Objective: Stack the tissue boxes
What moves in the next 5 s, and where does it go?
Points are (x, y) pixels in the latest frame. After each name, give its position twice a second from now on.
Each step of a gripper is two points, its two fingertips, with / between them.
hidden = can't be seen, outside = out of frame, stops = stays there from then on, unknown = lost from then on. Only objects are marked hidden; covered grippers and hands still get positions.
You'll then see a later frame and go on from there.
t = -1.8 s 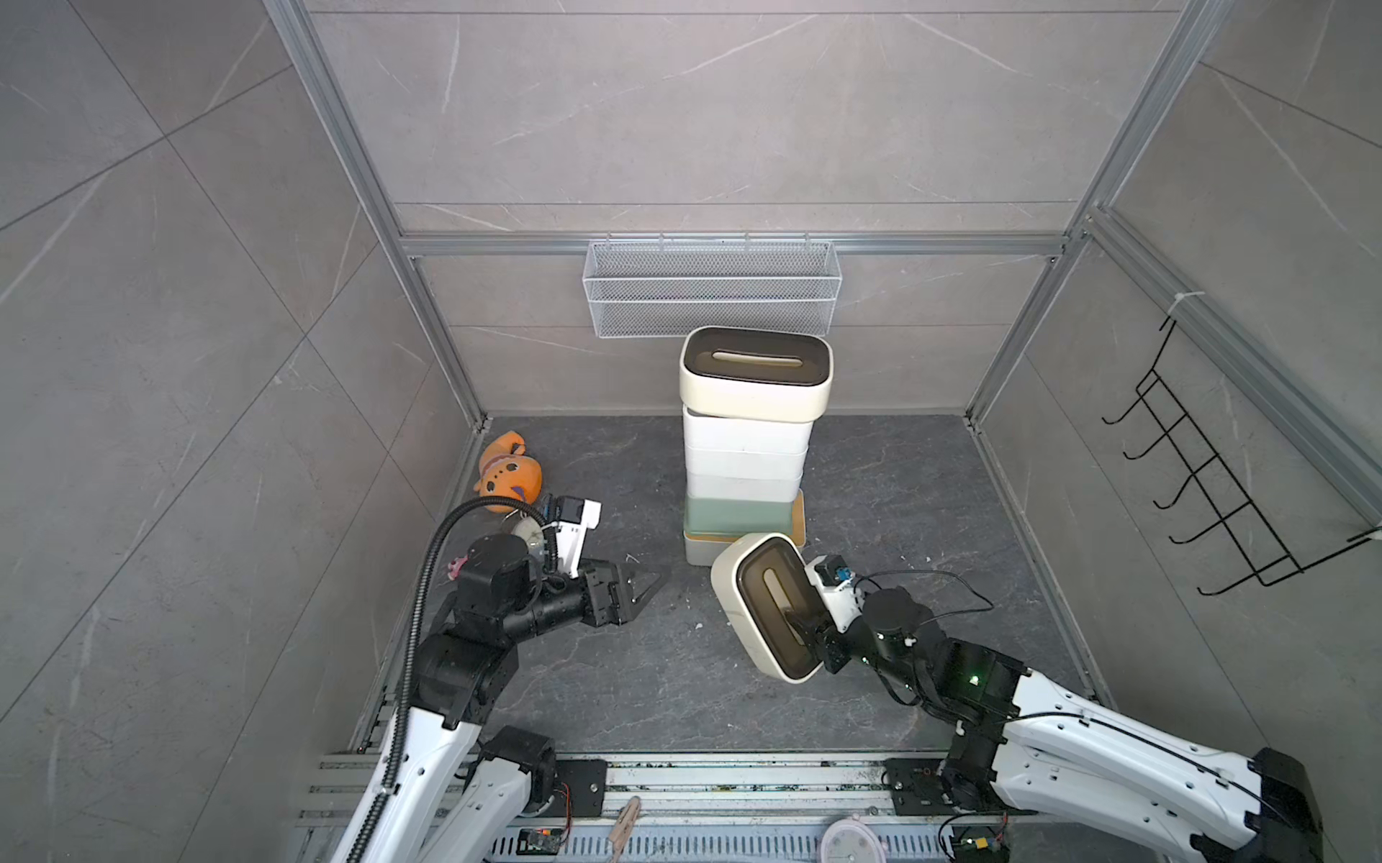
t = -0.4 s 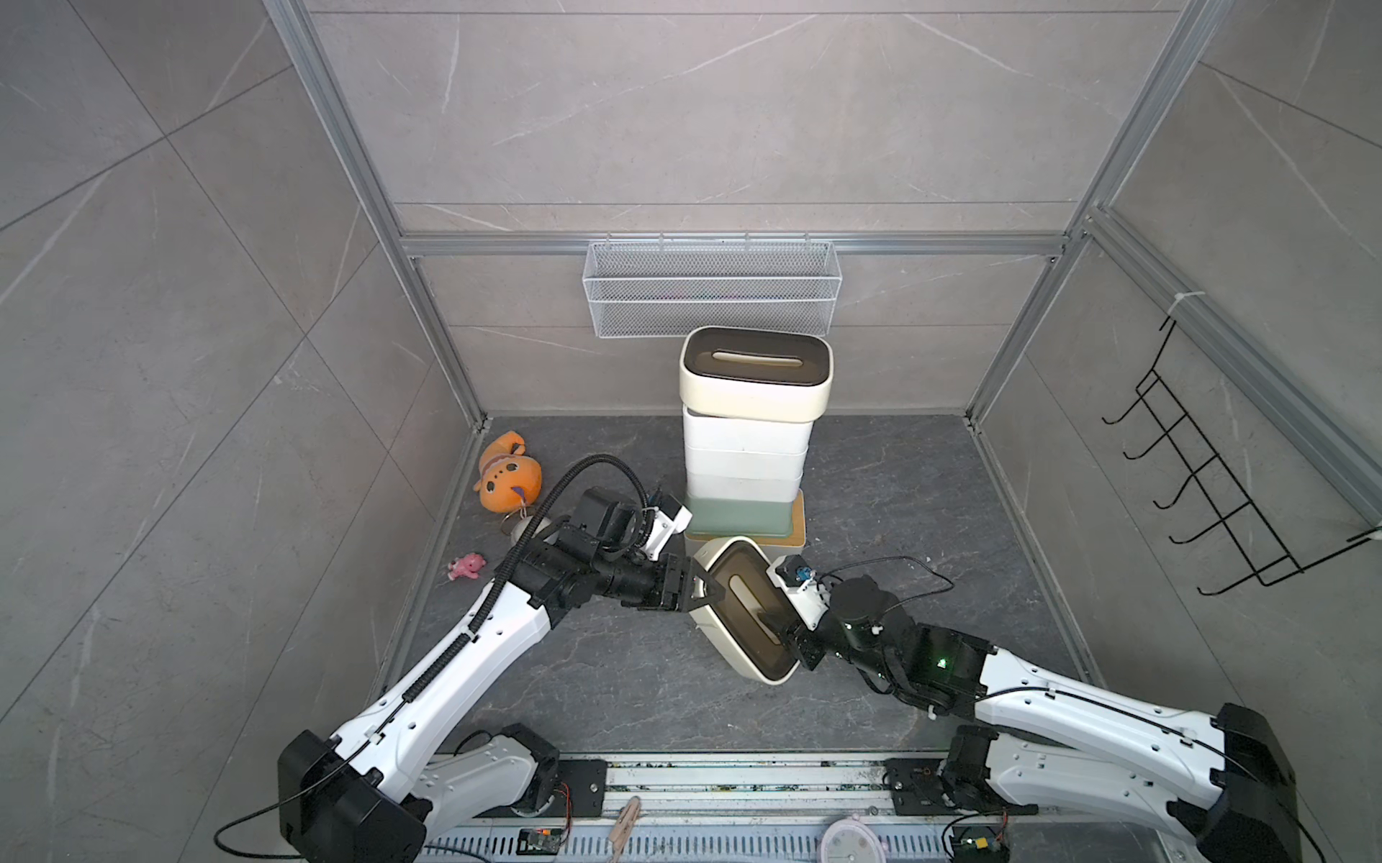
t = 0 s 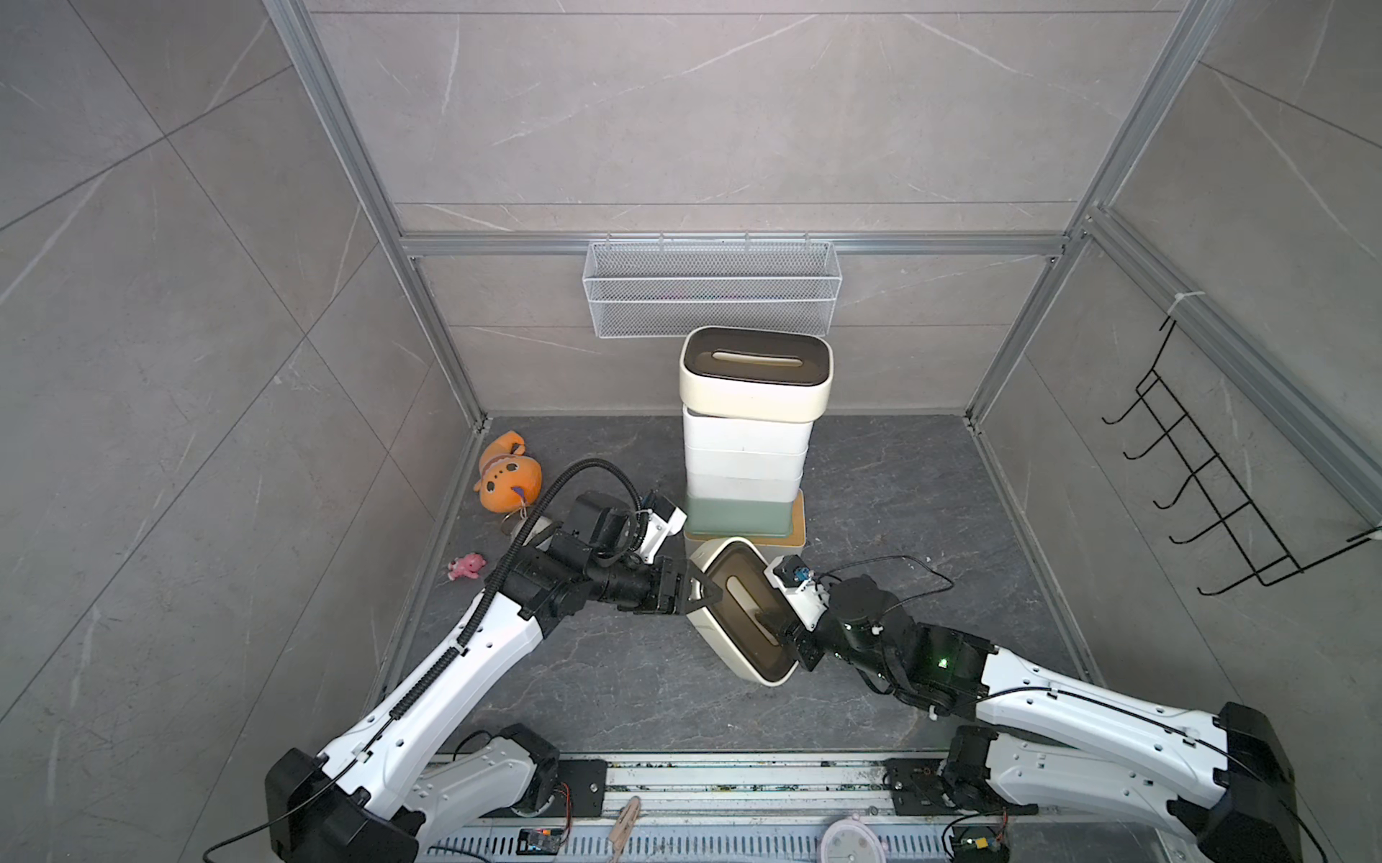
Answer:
cream tissue box with brown lid: (745, 611) (743, 613) (739, 615) (736, 617) (734, 622) (727, 617) (715, 554) (731, 422) (760, 316) (762, 284) (763, 297)
robot's left gripper: (689, 598)/(720, 596) (691, 597)/(725, 592) (689, 592)/(724, 586) (688, 595)/(717, 591) (685, 600)/(713, 596) (675, 604)/(704, 598) (656, 562)/(685, 553) (648, 440)/(675, 428) (701, 326)/(730, 301) (693, 299)/(712, 262) (702, 318)/(721, 280)
robot's right gripper: (757, 617)/(777, 592) (756, 617)/(776, 591) (754, 619)/(775, 594) (752, 622)/(772, 597) (747, 622)/(772, 590) (747, 618)/(787, 569) (805, 591)/(850, 541) (826, 595)/(872, 550) (824, 598)/(869, 554) (816, 602)/(860, 558) (814, 602)/(858, 559)

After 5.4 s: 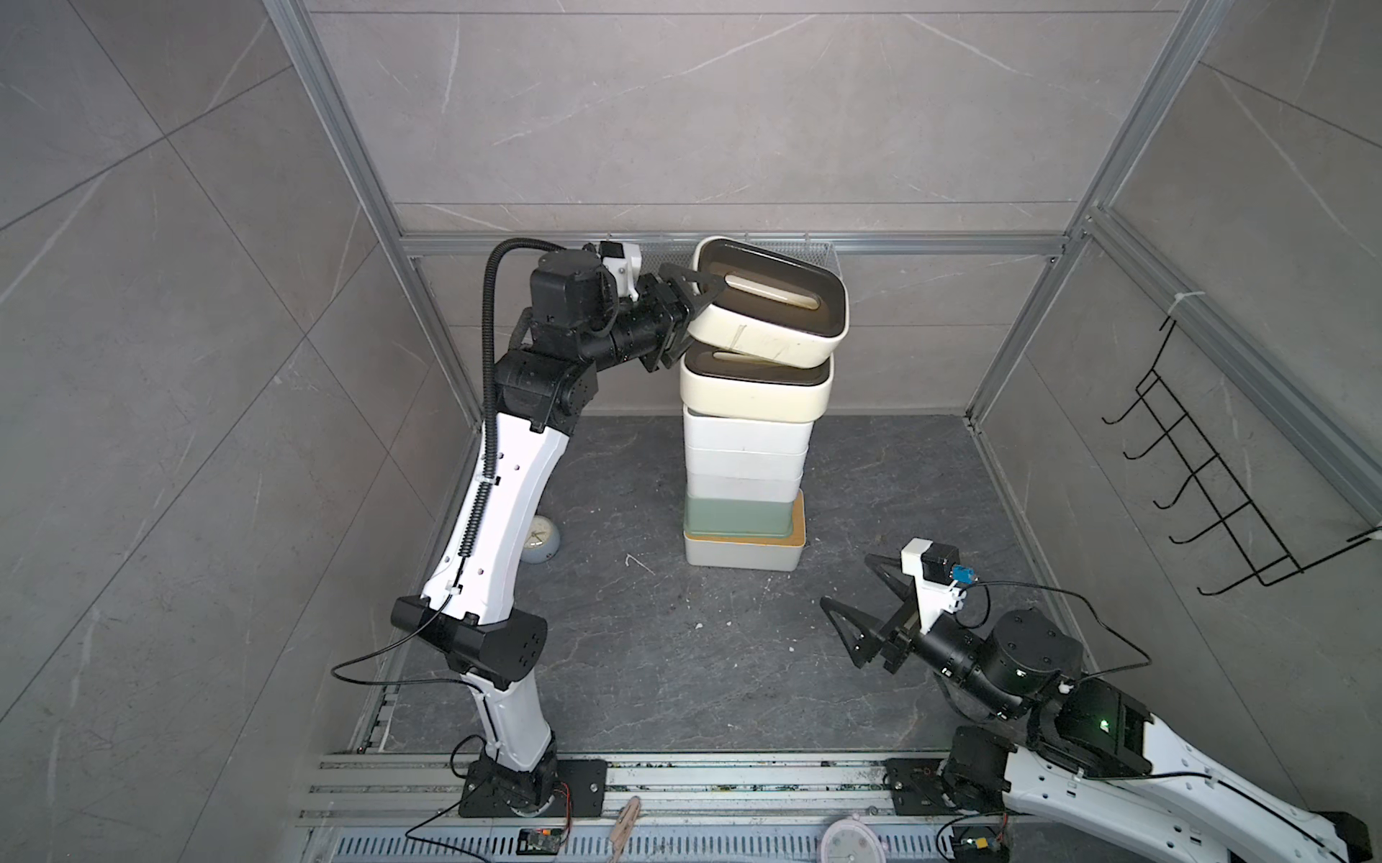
cream tissue box with brown lid: (767, 302) (767, 302) (769, 309) (769, 314) (767, 318) (761, 324) (753, 330) stops
robot's left gripper: (706, 322)/(724, 284) (706, 324)/(726, 285) (709, 330)/(725, 291) (706, 336)/(721, 295) (705, 341)/(722, 297) (700, 355)/(723, 307) (687, 362)/(719, 315) (676, 369)/(714, 327) (674, 363)/(713, 323) (674, 353)/(713, 313) (680, 347)/(719, 308)
robot's right gripper: (820, 600)/(864, 559) (823, 601)/(867, 561) (816, 602)/(861, 562) (804, 601)/(848, 562) (802, 601)/(846, 563) (797, 599)/(842, 561) (802, 592)/(849, 557) (804, 585)/(852, 552) (807, 562)/(859, 531) (802, 516)/(861, 489) (797, 474)/(864, 453)

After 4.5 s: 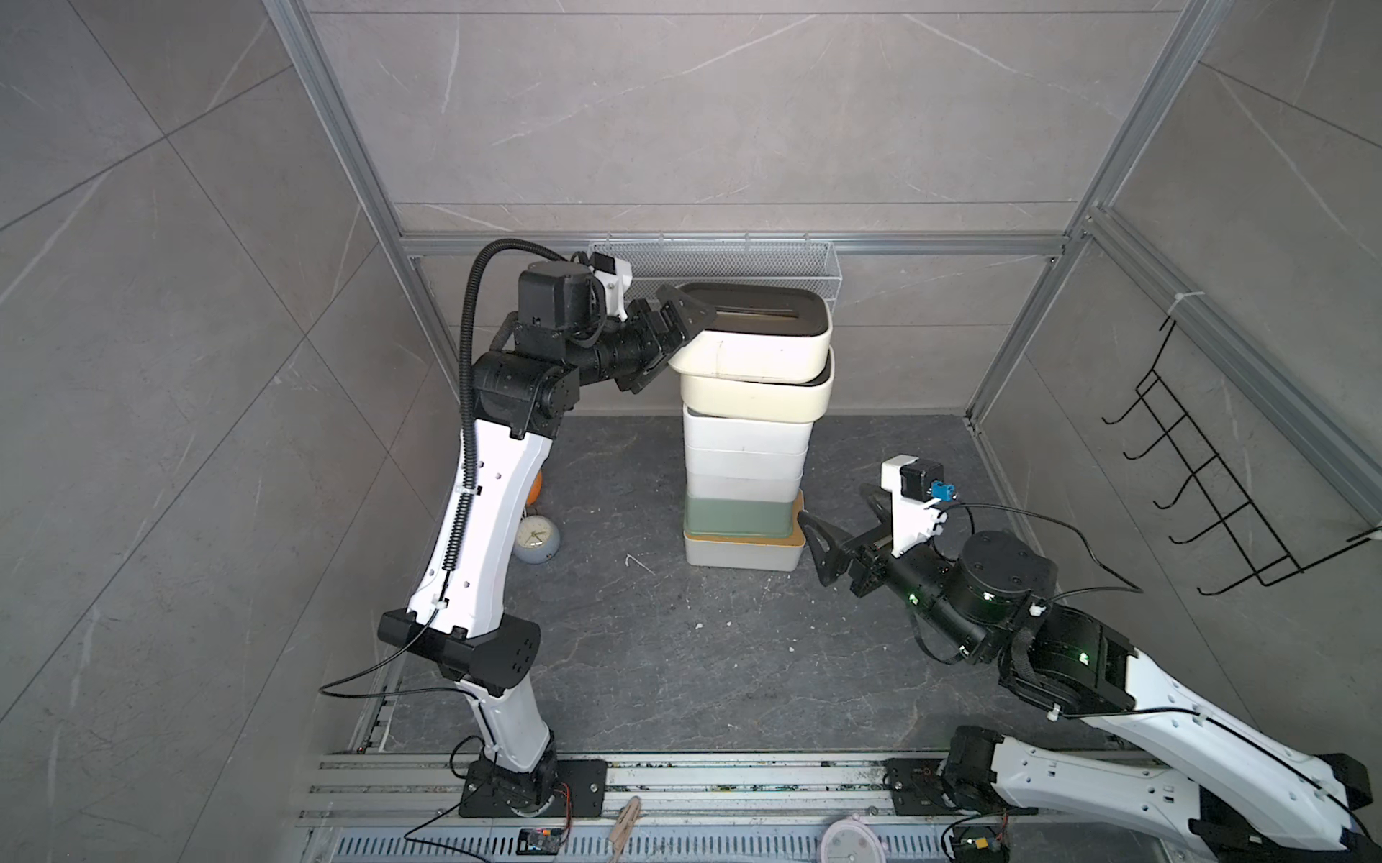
robot's left gripper: (674, 352)/(713, 313) (680, 347)/(719, 308) (676, 344)/(715, 305) (667, 326)/(704, 286) (623, 330)/(660, 291) (632, 348)/(671, 319) (660, 336)/(699, 307) (675, 328)/(713, 301) (677, 327)/(715, 300) (648, 326)/(690, 299) (601, 437)/(651, 427)
robot's right gripper: (800, 514)/(860, 487) (798, 471)/(865, 451) (811, 441)/(873, 431) (809, 437)/(867, 428) (822, 404)/(875, 401) (822, 333)/(859, 348) (811, 322)/(845, 340) (809, 323)/(842, 341) (807, 328)/(839, 348) (845, 317)/(881, 338) (911, 414)/(960, 425)

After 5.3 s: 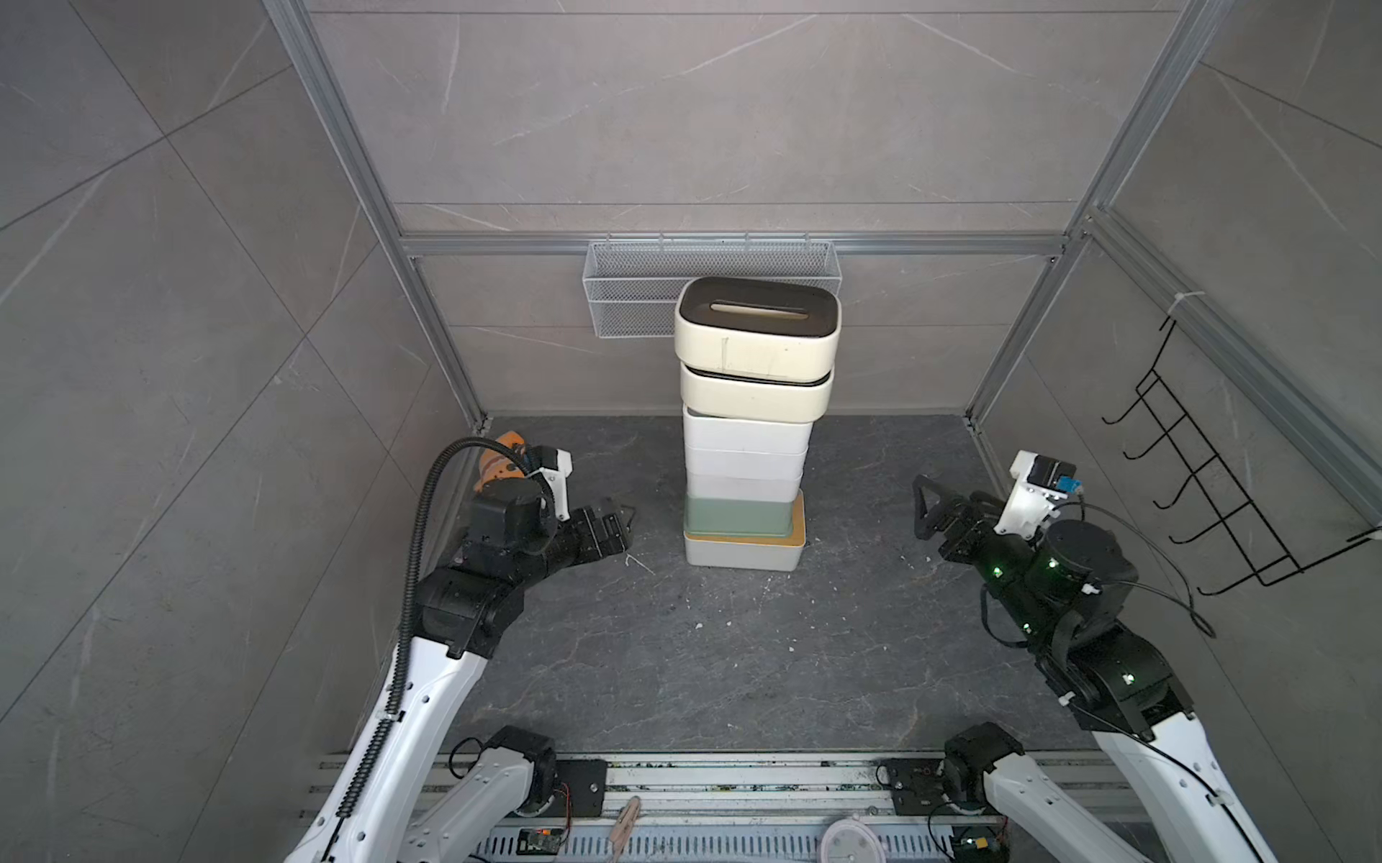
robot's left gripper: (585, 521)/(638, 507) (522, 590)/(578, 562) (495, 580)/(553, 557) (518, 564)/(574, 556) (512, 553)/(568, 546) (503, 544)/(558, 533) (502, 552)/(556, 539) stops
robot's right gripper: (916, 478)/(971, 492) (921, 543)/(978, 561) (943, 565)/(999, 596) (932, 560)/(990, 587) (910, 539)/(968, 557) (892, 539)/(949, 548) (888, 518)/(942, 526) stops

